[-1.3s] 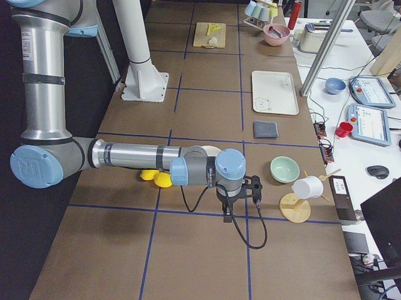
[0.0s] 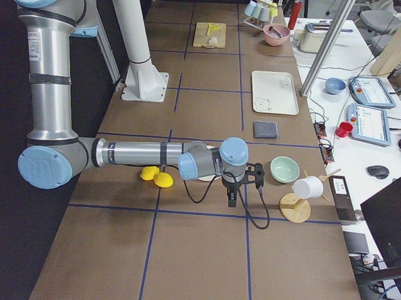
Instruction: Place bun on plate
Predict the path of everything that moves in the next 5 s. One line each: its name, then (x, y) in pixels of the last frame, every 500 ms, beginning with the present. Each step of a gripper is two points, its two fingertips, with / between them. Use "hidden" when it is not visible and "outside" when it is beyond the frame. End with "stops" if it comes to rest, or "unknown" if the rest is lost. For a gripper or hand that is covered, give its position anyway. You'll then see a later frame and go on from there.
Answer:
round cream plate: (207, 163) (207, 163) (207, 163) (207, 163) (207, 163) (209, 160) (217, 148) (225, 132) (233, 110) (230, 96) (220, 88)
robot's left gripper: outside outside outside outside outside outside outside (229, 9)/(229, 14) (228, 20)/(229, 25) (225, 26)/(226, 31) (222, 30)/(223, 36)
robot's right gripper: (231, 182)/(231, 203) (226, 169)/(226, 187) (211, 169)/(211, 187) (207, 173)/(207, 189) (206, 177)/(206, 186) (207, 179)/(207, 180) (212, 169)/(212, 170) (225, 150)/(225, 151) (232, 126)/(232, 126) (227, 110)/(227, 110) (218, 99)/(217, 99)

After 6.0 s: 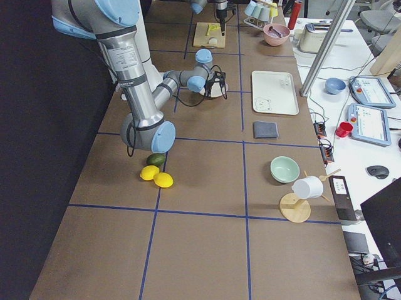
white bun: (212, 41) (212, 41) (212, 41) hidden (212, 41) (212, 41) (212, 41) (214, 43) (216, 47) (218, 51) (215, 64)
robot's left gripper: (222, 30)/(223, 36) (222, 30)/(222, 36) (218, 34)/(218, 40) (212, 36)/(212, 42) (210, 38)/(210, 44) (211, 40)/(211, 44) (211, 40)/(211, 42) (212, 39)/(212, 41) (216, 43)/(216, 44) (215, 52)/(215, 54) (207, 71)/(208, 73)
robot's right gripper: (209, 96)/(209, 97) (210, 93)/(209, 98) (217, 87)/(214, 99) (222, 87)/(219, 99) (225, 89)/(222, 101) (225, 90)/(222, 102) (225, 89)/(223, 102) (226, 92)/(224, 104) (231, 108)/(231, 123) (232, 140)/(234, 157) (226, 174)/(230, 195)

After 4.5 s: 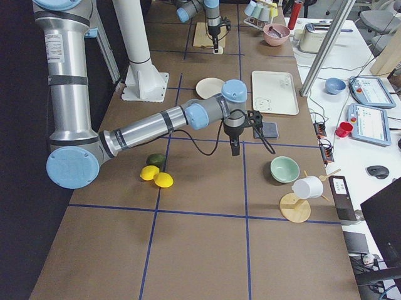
white bun: (218, 50) (215, 63) (212, 76) (212, 84) stops
robot's left gripper: (216, 51)/(216, 53) (208, 70)/(208, 72) (208, 79)/(208, 81) (210, 85)/(210, 88) (210, 83)/(211, 89) (219, 68)/(219, 77) (229, 43)/(227, 51) (239, 16)/(236, 24) outside/(234, 3) outside outside
robot's right gripper: (232, 137)/(235, 155) (226, 173)/(230, 193) (225, 180)/(229, 201) (225, 180)/(229, 201) (225, 179)/(229, 201) (226, 179)/(230, 200) (224, 183)/(228, 205) (222, 189)/(225, 211) stops

